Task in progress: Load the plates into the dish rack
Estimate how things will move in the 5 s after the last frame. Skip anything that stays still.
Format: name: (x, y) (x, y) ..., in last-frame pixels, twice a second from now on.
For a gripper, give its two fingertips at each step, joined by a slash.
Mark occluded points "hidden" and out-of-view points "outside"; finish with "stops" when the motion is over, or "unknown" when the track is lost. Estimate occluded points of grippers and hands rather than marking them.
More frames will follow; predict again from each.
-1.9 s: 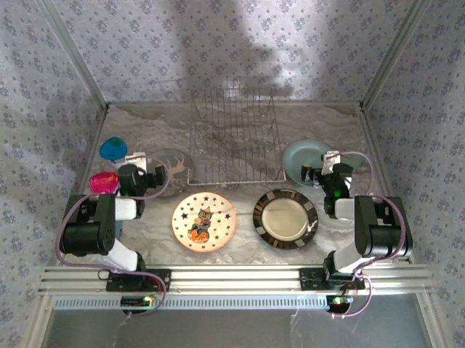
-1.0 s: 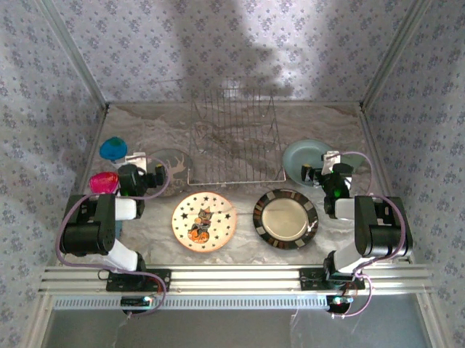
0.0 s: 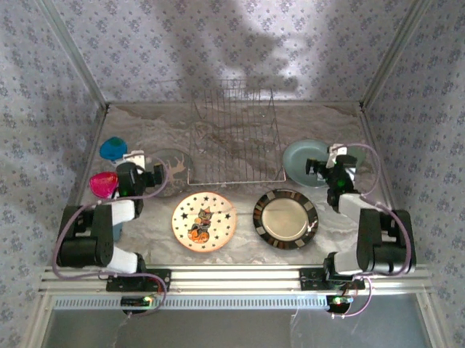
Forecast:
pale green plate: (310, 163) (310, 163) (310, 163) (310, 163) (310, 163) (311, 163) (310, 161) (309, 157) (311, 156) (314, 156) (317, 155)
robot's left gripper: (132, 167)/(157, 165) (118, 143)/(146, 137) (159, 139)/(186, 140) (173, 141)/(199, 146) stops
robot's right gripper: (312, 159)/(337, 161) (327, 151)/(345, 168) (325, 167)/(334, 186) (321, 169)/(327, 185) (322, 170)/(326, 186) (323, 171)/(326, 183) (323, 175)/(324, 180) (323, 171)/(323, 172) (326, 169)/(326, 169) (331, 168)/(331, 168) (332, 166)/(332, 166)

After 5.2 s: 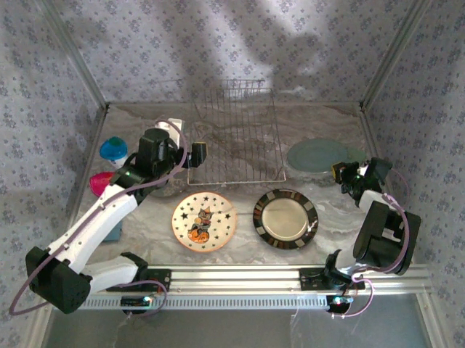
pale green plate: (318, 155) (320, 149) (322, 144) (327, 134) (310, 128) (291, 123) (286, 126) (285, 125) (285, 125) (283, 126) (282, 131)
robot's left gripper: (175, 141)/(202, 145) (178, 143)/(204, 145) (191, 137)/(216, 135) (221, 141)/(240, 129) (246, 144)/(261, 129) (253, 140)/(264, 125) (255, 143)/(262, 134) (258, 140)/(260, 137) (258, 135)/(258, 135) stops
robot's right gripper: (333, 166)/(333, 166) (333, 164)/(333, 164) (337, 155)/(337, 155) (342, 147)/(342, 148) (330, 138)/(330, 138) (310, 137)/(310, 137) (304, 138)/(304, 139) (303, 140)/(303, 140) (302, 141)/(302, 142) (300, 143)/(300, 144) (297, 140)/(299, 151)

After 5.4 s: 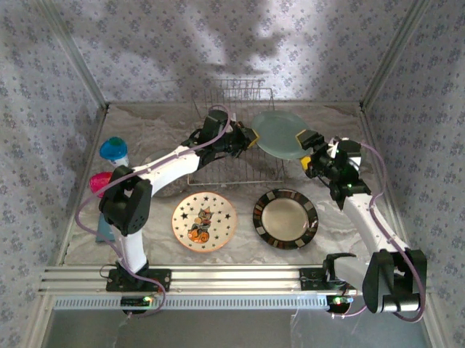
pale green plate: (282, 135) (276, 139) (271, 135) (275, 128) (277, 126) (277, 126) (279, 126) (281, 126) (283, 126) (281, 132) (278, 136)
robot's left gripper: (257, 137)/(257, 137) (252, 140)/(252, 140) (247, 135)/(247, 135) (251, 128)/(251, 128) (251, 128)/(251, 128) (251, 128)/(251, 128) (251, 127)/(251, 127) (243, 128)/(251, 118) (221, 129)/(238, 118) (160, 125)/(182, 115) (150, 126)/(175, 121)
robot's right gripper: (297, 136)/(300, 156) (303, 137)/(305, 158) (311, 140)/(312, 161) (309, 131)/(310, 149) (304, 128)/(305, 142) (298, 129)/(299, 137) (298, 133)/(298, 133) (302, 130)/(302, 130) (305, 134)/(305, 135) (301, 140)/(302, 141) (291, 138)/(292, 138)

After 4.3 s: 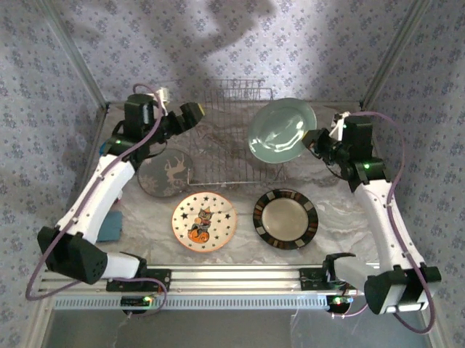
pale green plate: (282, 130) (279, 135) (276, 135) (271, 134) (265, 134) (260, 136) (254, 136) (251, 138) (251, 141) (250, 144) (251, 147)
robot's left gripper: (181, 122)/(200, 111) (151, 127)/(176, 121) (146, 132)/(171, 126) stops
robot's right gripper: (303, 137)/(304, 137) (296, 140)/(297, 141) (286, 132)/(288, 132) (279, 130)/(280, 130) (275, 133)/(276, 133) (269, 139)/(270, 139) (263, 139)/(264, 139) (261, 142)/(262, 141) (259, 141)/(260, 141) (256, 145)/(257, 145) (246, 148)/(254, 147)

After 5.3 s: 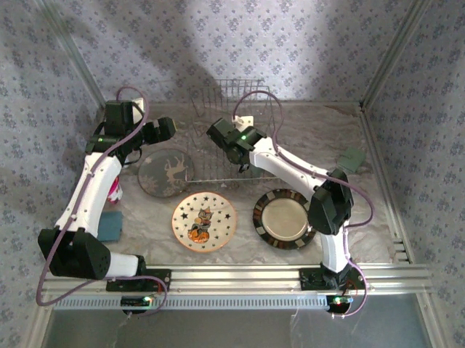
robot's left gripper: (146, 133)/(170, 126) (146, 133)/(170, 126) (145, 140)/(169, 131) (148, 186)/(173, 177) (154, 221)/(178, 210) (162, 223)/(184, 212) (164, 220)/(185, 209) (163, 220)/(185, 209) (164, 218)/(185, 206) (167, 215)/(188, 203) (169, 216)/(190, 205)
robot's right gripper: (245, 147)/(255, 147) (240, 147)/(258, 147) (247, 150)/(277, 153) (270, 188)/(294, 195) (242, 219)/(265, 222) (232, 217)/(254, 222) (212, 210)/(233, 214) (212, 210)/(236, 214) (219, 215)/(242, 219) (219, 214)/(240, 219) (216, 213)/(236, 218)

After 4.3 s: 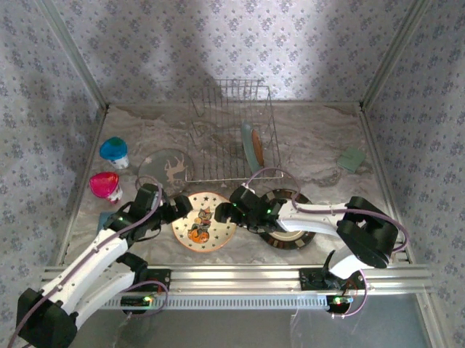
robot's left gripper: (166, 216)/(187, 205) (169, 214)/(189, 202) (170, 219)/(190, 207) (171, 220)/(191, 208) (173, 220)/(193, 208) (174, 221)/(194, 209) (174, 221)/(195, 209) (173, 222)/(194, 211) (171, 223)/(192, 211) stops
robot's right gripper: (219, 214)/(240, 219) (217, 212)/(237, 218) (216, 214)/(235, 220) (214, 213)/(233, 219) (214, 213)/(232, 218) (215, 214)/(231, 218) (217, 215)/(231, 218) (217, 213)/(229, 216) (220, 214)/(226, 215) stops

